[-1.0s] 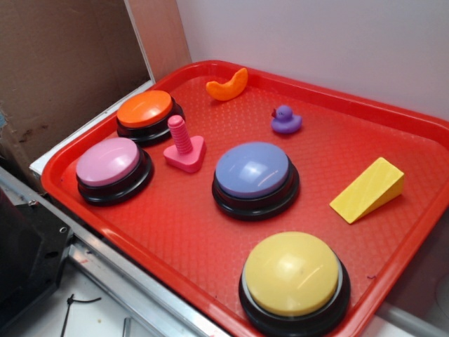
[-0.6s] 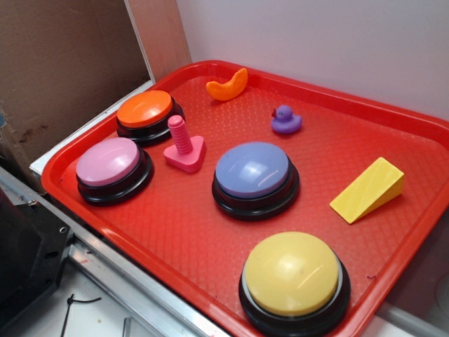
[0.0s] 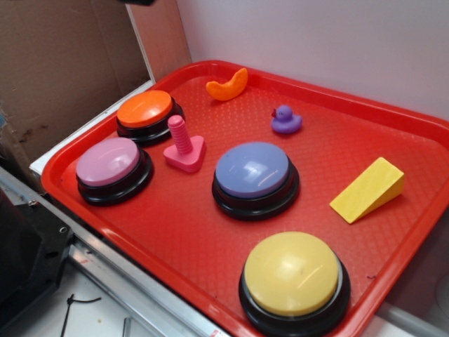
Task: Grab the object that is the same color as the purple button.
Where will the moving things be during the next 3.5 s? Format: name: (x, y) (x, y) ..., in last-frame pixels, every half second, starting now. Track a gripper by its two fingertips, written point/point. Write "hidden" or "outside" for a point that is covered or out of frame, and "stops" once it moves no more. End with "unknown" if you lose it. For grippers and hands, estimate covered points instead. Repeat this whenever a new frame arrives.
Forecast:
purple rubber duck: (286, 121) (286, 121) (286, 121) (286, 121) (286, 121) (286, 120) (276, 115) (258, 106)
robot's right gripper: (117, 4)/(157, 13) (165, 28)/(206, 39) (190, 58)/(221, 78) (258, 83)/(287, 106) (274, 95)/(306, 118) (275, 130)/(308, 153) (287, 131)/(312, 147) (247, 96)/(272, 109)

